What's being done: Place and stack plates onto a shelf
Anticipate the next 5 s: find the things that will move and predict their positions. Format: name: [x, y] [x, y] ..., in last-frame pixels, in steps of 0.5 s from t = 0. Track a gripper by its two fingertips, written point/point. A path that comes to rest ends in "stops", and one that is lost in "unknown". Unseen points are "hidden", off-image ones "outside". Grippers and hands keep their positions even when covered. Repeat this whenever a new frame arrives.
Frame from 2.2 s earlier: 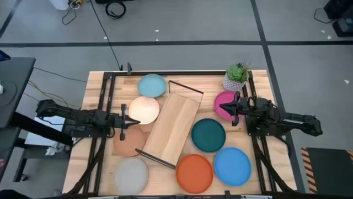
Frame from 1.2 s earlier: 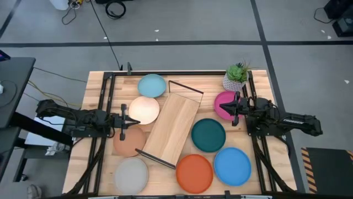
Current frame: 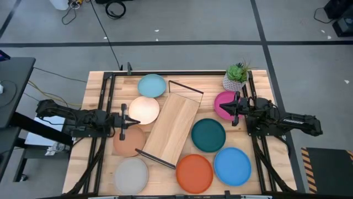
magenta plate: [229, 106] [229, 106] [229, 106] [229, 106] [229, 106] [229, 106] [229, 106] [230, 106] [232, 106] [226, 110] [202, 115]
robot's left gripper: [140, 122]/[140, 122] [140, 120]/[140, 121] [139, 119]/[139, 119] [139, 115]/[139, 115] [139, 113]/[139, 113] [135, 104]/[135, 104] stops
robot's right gripper: [219, 106]/[219, 105] [224, 99]/[224, 98] [225, 93]/[225, 93] [219, 92]/[219, 91] [216, 93]/[216, 93] [211, 97]/[211, 97] [210, 114]/[210, 111] [215, 112]/[217, 109] [219, 114]/[220, 112] [219, 118]/[219, 118] [200, 133]/[200, 133]

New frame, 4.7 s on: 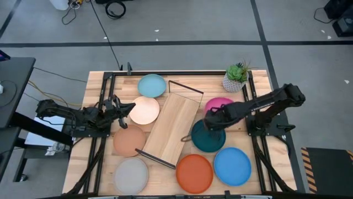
magenta plate: [221, 112] [190, 117] [183, 112] [183, 106] [183, 106] [183, 106] [183, 106] [183, 106] [183, 106] hidden hidden
dark teal plate: [208, 135] [208, 135] [208, 135] [208, 135] [208, 135] [208, 135] [208, 131] [206, 125] [192, 113] [183, 104] [183, 104]
robot's right gripper: [215, 125]/[215, 125] [191, 134]/[191, 134] [186, 122]/[185, 121] [187, 128]/[187, 123] [201, 150]/[201, 144] [207, 155]/[206, 149] [210, 150]/[210, 149] [221, 141]/[221, 141] [194, 133]/[194, 133] [188, 121]/[188, 121] [188, 127]/[187, 124]

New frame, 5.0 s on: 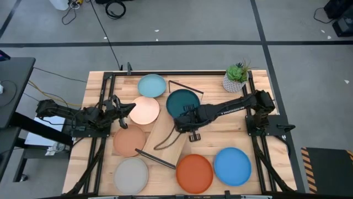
orange-red plate: [195, 174] [195, 174] [195, 174] [195, 174] [195, 174] [198, 170] [201, 166] [203, 160] [201, 144] [195, 127] [182, 106]
bright blue plate: [232, 166] [232, 166] [232, 166] [232, 166] [232, 166] [235, 166] [238, 166] stops
robot's right gripper: [188, 127]/[187, 124] [196, 149]/[195, 145] [197, 154]/[197, 147] [205, 171]/[202, 163] [207, 186]/[203, 179] [208, 194]/[204, 187] [208, 186]/[207, 185] [215, 178]/[214, 178] [215, 167]/[215, 167] [201, 144]/[201, 144] [187, 124]/[187, 123]

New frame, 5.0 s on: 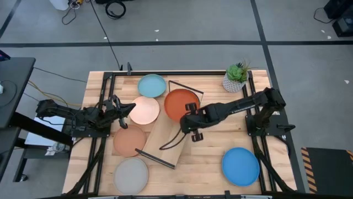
bright blue plate: [240, 166] [240, 166] [240, 166] [240, 166] [241, 166] [241, 166] [235, 161] [222, 144] [206, 126] [189, 110] [182, 104]
robot's right gripper: [187, 124]/[187, 123] [187, 122]/[187, 120] [206, 147]/[206, 144] [223, 176]/[224, 171] [226, 177]/[228, 173] [224, 179]/[227, 175] [227, 176]/[228, 174] [218, 162]/[218, 162] [204, 142]/[204, 142] [186, 120]/[186, 120] [189, 119]/[188, 116]

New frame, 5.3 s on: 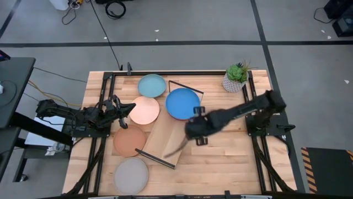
cream plate: [144, 111] [144, 111] [144, 111] [144, 111] [144, 111] [144, 110] [144, 110] [144, 110] [142, 113] [152, 124] [160, 134]
robot's left gripper: [136, 104]/[136, 104] [136, 104]/[136, 104] [135, 104]/[135, 104] [138, 108]/[138, 108] [144, 111]/[144, 111] [140, 121]/[141, 124] [141, 121]/[142, 125] [140, 122]/[140, 124] [142, 126]/[142, 127] [165, 134]/[165, 134] [169, 146]/[169, 147]
robot's right gripper: [195, 127]/[195, 124] [199, 136]/[199, 133] [196, 129]/[195, 126] [198, 129]/[198, 126] [199, 123]/[199, 120] stops

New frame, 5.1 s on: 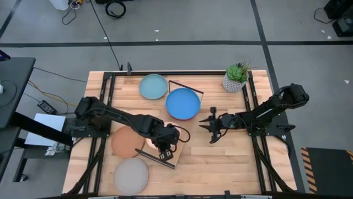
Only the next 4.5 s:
cream plate: [162, 137] [163, 137] [163, 137] [164, 140] [165, 144] stops
pale blue plate: [153, 86] [153, 86] [153, 86] [153, 86] [153, 86] [153, 86] [153, 86] [153, 86] [140, 92] [144, 115]
robot's left gripper: [168, 147]/[168, 148] [157, 133]/[159, 137] [152, 117]/[153, 119] [157, 123]/[158, 125] [150, 115]/[151, 117] [146, 98]/[147, 102] [148, 91]/[148, 97] [147, 95]/[147, 99] [141, 100]/[141, 100] [148, 126]/[148, 126]

